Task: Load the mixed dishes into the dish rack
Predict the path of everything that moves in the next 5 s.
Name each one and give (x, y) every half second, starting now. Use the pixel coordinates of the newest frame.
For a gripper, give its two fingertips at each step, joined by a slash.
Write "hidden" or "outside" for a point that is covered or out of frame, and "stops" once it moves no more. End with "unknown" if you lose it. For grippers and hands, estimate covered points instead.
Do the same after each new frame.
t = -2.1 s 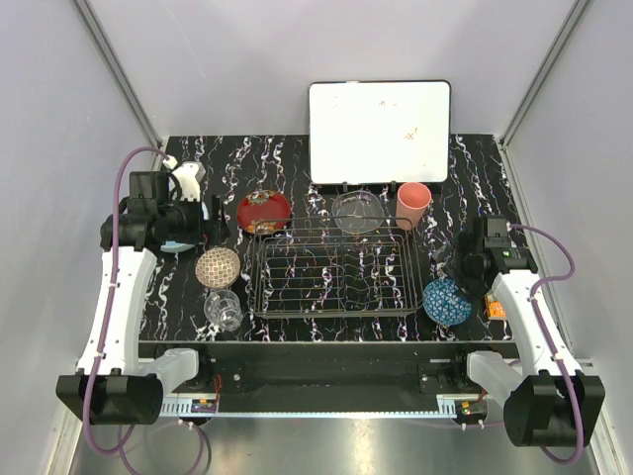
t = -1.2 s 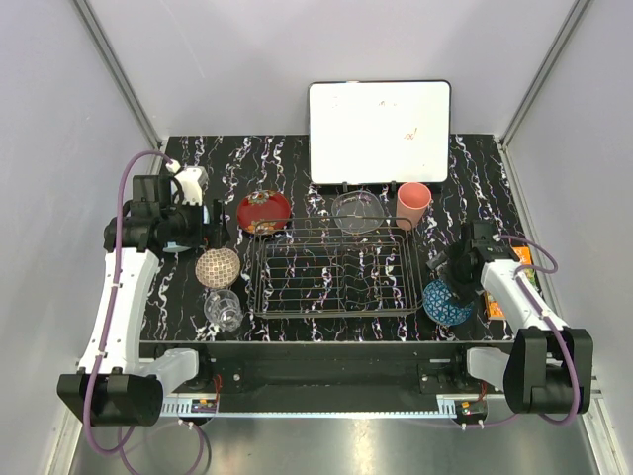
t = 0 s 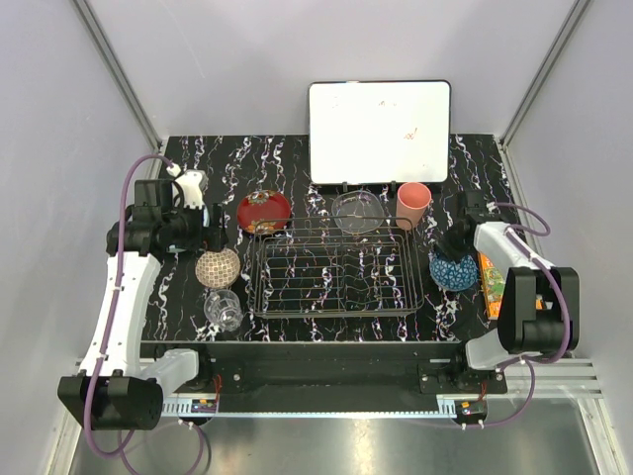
blue patterned bowl: (453, 270) (450, 260) (450, 259) (450, 260) (450, 261) (445, 258) (422, 241) (377, 246) (379, 251) (381, 253) (385, 254)
robot's right gripper: (437, 253)/(439, 257) (426, 221)/(446, 246) (455, 233)/(478, 261) (456, 271)/(473, 294) (457, 280)/(464, 290) (461, 278)/(461, 278) (467, 246)/(467, 246) (419, 233)/(419, 233) (414, 239)/(414, 239) (414, 244)/(414, 244) (398, 248)/(413, 249)

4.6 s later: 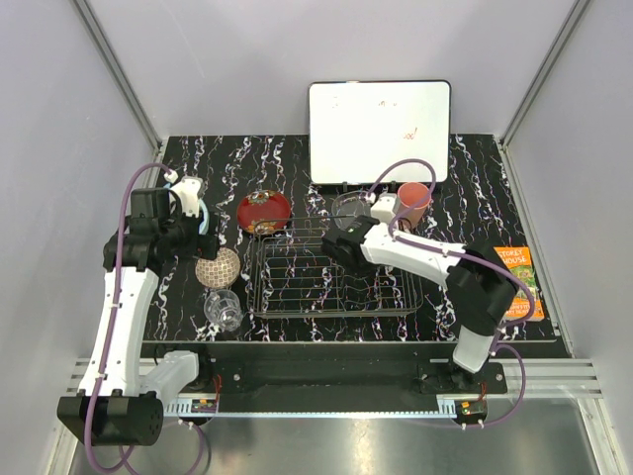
beige patterned bowl: (218, 268) (218, 268) (218, 268) (217, 268) (215, 268) (211, 262) (214, 240) (266, 210) (335, 244) (366, 274) (388, 287)
robot's left gripper: (183, 239)/(219, 246) (183, 239)/(219, 246) (203, 252)/(231, 263) (221, 265)/(241, 277) (224, 270)/(243, 282) (229, 277)/(232, 278) (224, 241)/(225, 241) (276, 220)/(277, 221) (336, 248)/(337, 248) (363, 276)/(363, 276) (393, 282)/(393, 281)
robot's right gripper: (412, 245)/(414, 245) (394, 246)/(415, 248) (381, 213)/(415, 223) (433, 219)/(469, 237) (434, 225)/(470, 242) (434, 228)/(469, 244) (439, 239)/(471, 258) (443, 262)/(474, 283) (424, 273)/(452, 293) (423, 262)/(451, 284) (443, 246)/(471, 273)

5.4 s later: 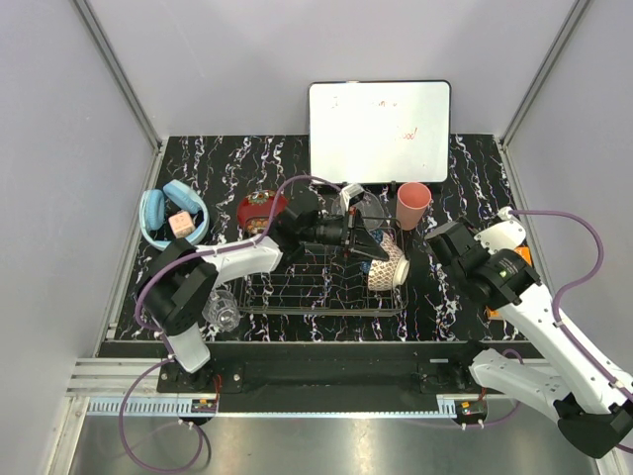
beige patterned bowl: (388, 266) (381, 286) stops
robot's left gripper: (389, 259)/(389, 258) (386, 281)/(387, 280) (385, 287)/(390, 283) (378, 288)/(394, 278) (338, 247)/(353, 240) (288, 222)/(308, 220) (270, 228)/(294, 229) (264, 230)/(288, 231) (258, 229)/(283, 232) (225, 183)/(252, 181) (225, 206)/(249, 202)
robot's right gripper: (441, 245)/(469, 271) (442, 244)/(470, 271) (438, 247)/(466, 273) (431, 252)/(460, 276) (412, 255)/(439, 275) (370, 270)/(400, 281) (367, 284)/(397, 293) (364, 290)/(395, 299) (374, 261)/(406, 270) (329, 174)/(360, 182) (293, 191)/(316, 197)

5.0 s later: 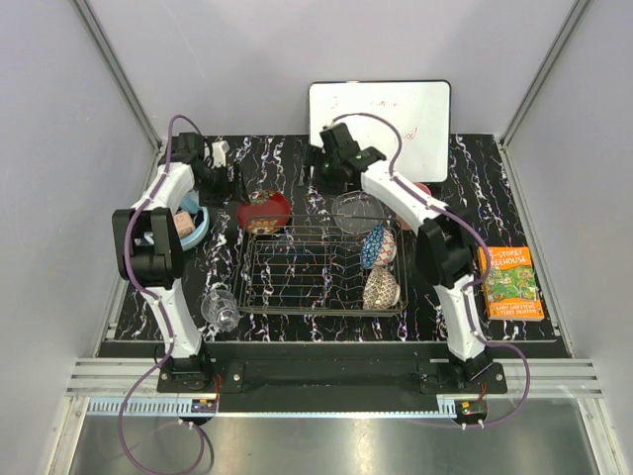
red floral plate: (264, 212) (264, 212) (264, 212) (269, 212) (271, 210) (272, 207) (271, 208) (266, 210) (287, 182) hidden hidden
robot's left gripper: (225, 207)/(250, 203) (238, 214)/(248, 212) (234, 215)/(249, 213) (247, 215)/(259, 214) (249, 212)/(262, 211) (253, 207)/(265, 207) (252, 209)/(266, 210) (211, 187)/(236, 185) (193, 200)/(217, 197) (196, 212)/(219, 207) (198, 217)/(221, 212)
robot's right gripper: (295, 185)/(319, 191) (284, 202)/(305, 209) (279, 205)/(299, 213) (277, 205)/(294, 213) (288, 210)/(293, 213) (289, 210)/(293, 213) (292, 213)/(292, 213) (284, 212)/(284, 212) (297, 181)/(297, 181) (343, 171)/(343, 171) (359, 230)/(359, 230)

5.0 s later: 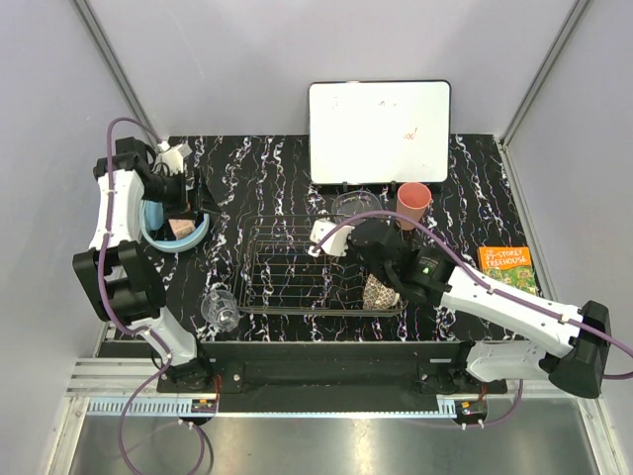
robot's right gripper: (358, 230)/(358, 230) (358, 235)/(358, 235) (355, 237)/(355, 237) (349, 236)/(349, 236) (353, 242)/(353, 242) (349, 251)/(349, 251) (348, 261)/(354, 239) (356, 214)/(384, 187) (369, 178)/(404, 165) (350, 163)/(377, 163) (358, 195)/(382, 196)

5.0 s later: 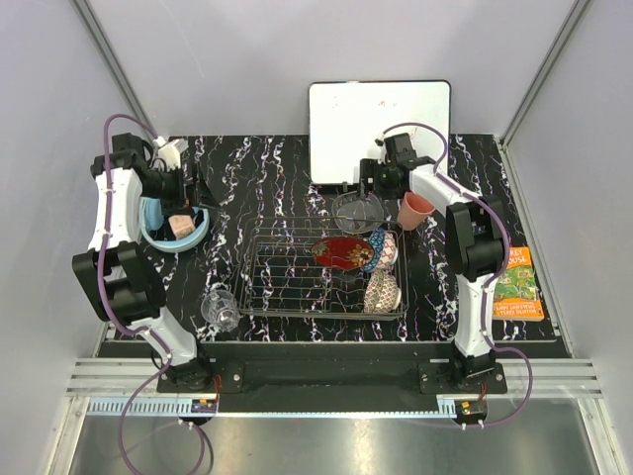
clear glass plate: (357, 212) (354, 212) (339, 212) (332, 191) (331, 189) (334, 211) (341, 256) (346, 262) (347, 264) (346, 271) (346, 281)
robot's right gripper: (358, 196)/(382, 198) (357, 206)/(376, 209) (360, 211)/(360, 211) (355, 197)/(355, 197) (355, 157)/(355, 157) (359, 197)/(359, 197) (363, 237)/(363, 237) (365, 253)/(365, 253) (362, 253)/(362, 253) (357, 262)/(357, 262) (356, 273)/(356, 272)

